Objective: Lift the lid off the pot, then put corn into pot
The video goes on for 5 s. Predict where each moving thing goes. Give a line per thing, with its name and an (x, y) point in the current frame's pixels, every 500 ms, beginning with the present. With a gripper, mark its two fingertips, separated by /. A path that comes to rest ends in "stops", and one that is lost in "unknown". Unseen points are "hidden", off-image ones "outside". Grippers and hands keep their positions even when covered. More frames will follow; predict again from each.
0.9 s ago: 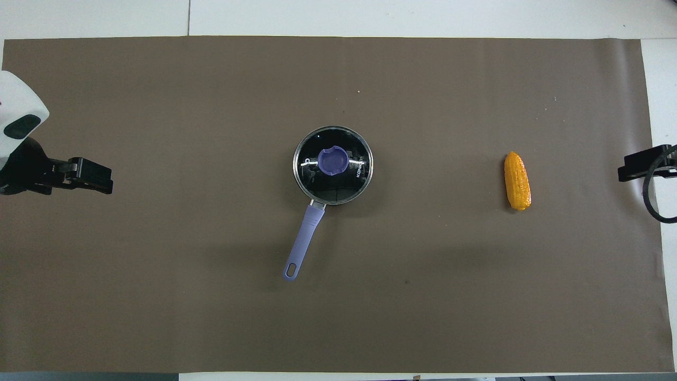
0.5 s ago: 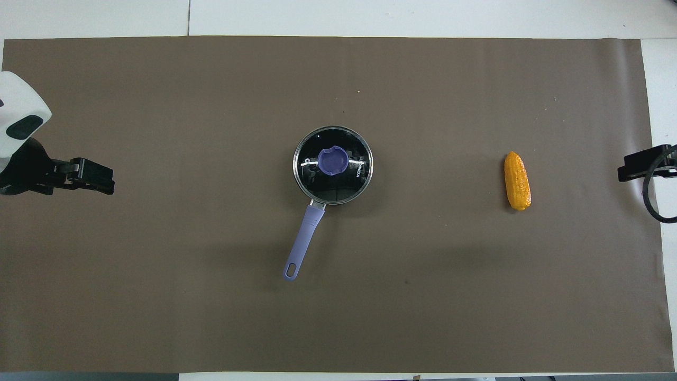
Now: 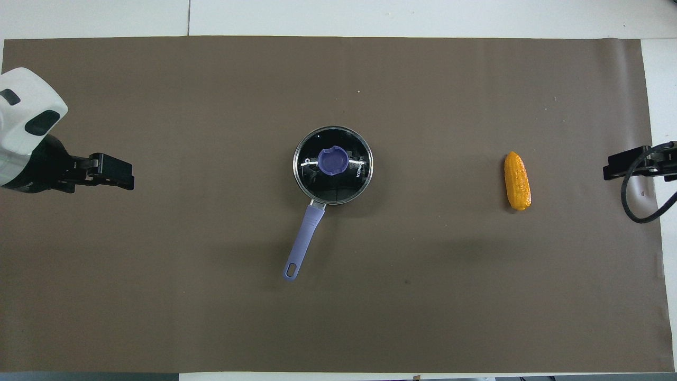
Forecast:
glass lid with purple knob: (333, 165) (333, 165) (333, 165) (333, 165) (333, 165) (333, 165) (333, 165) (333, 165) (332, 166) (306, 161) (198, 140)
yellow corn cob: (517, 181) (517, 181) (517, 181) (517, 181) (517, 177) (518, 163) (516, 162) (516, 162) (516, 162) (502, 154) (421, 145)
robot's left gripper: (134, 181)/(79, 185) (284, 155)/(235, 166) (340, 144)/(298, 159) (351, 145)/(310, 161) (350, 152)/(311, 165) (350, 154)/(314, 167) (350, 157)/(319, 168) (347, 157)/(320, 167) (346, 158)/(318, 169) (317, 148)/(285, 160) (191, 129)/(156, 136)
robot's right gripper: (659, 174)/(603, 173) (567, 182)/(525, 184) (541, 184)/(504, 187) (528, 189)/(507, 192) (524, 186)/(509, 189) (528, 170)/(511, 173) (527, 170)/(510, 173) (527, 170)/(510, 173) (527, 170)/(510, 174) (513, 164)/(495, 166) (418, 159)/(400, 157)

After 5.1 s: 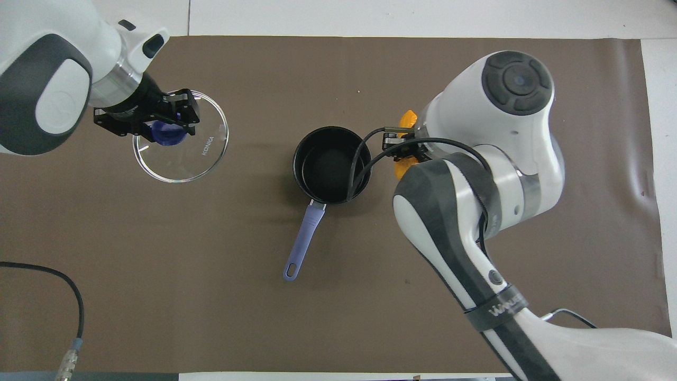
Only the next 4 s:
glass lid with purple knob: (181, 137) (151, 162) (148, 172) (152, 179) (156, 185) stops
yellow corn cob: (407, 144) (343, 167) (331, 173) stops
robot's left gripper: (176, 131)/(141, 137) (144, 159)/(114, 161) (160, 179)/(133, 181) (160, 185)/(133, 186) (162, 178)/(124, 179) (129, 157)/(80, 157) (103, 185)/(46, 184) (107, 189)/(52, 190) (105, 181)/(49, 182)
robot's right gripper: (402, 161)/(384, 158) (333, 182)/(316, 182) (344, 171)/(328, 170) (344, 174)/(328, 173) (392, 155)/(350, 153) (562, 146)/(505, 144) (645, 162)/(590, 160) (664, 165)/(607, 169) (664, 168)/(606, 174)

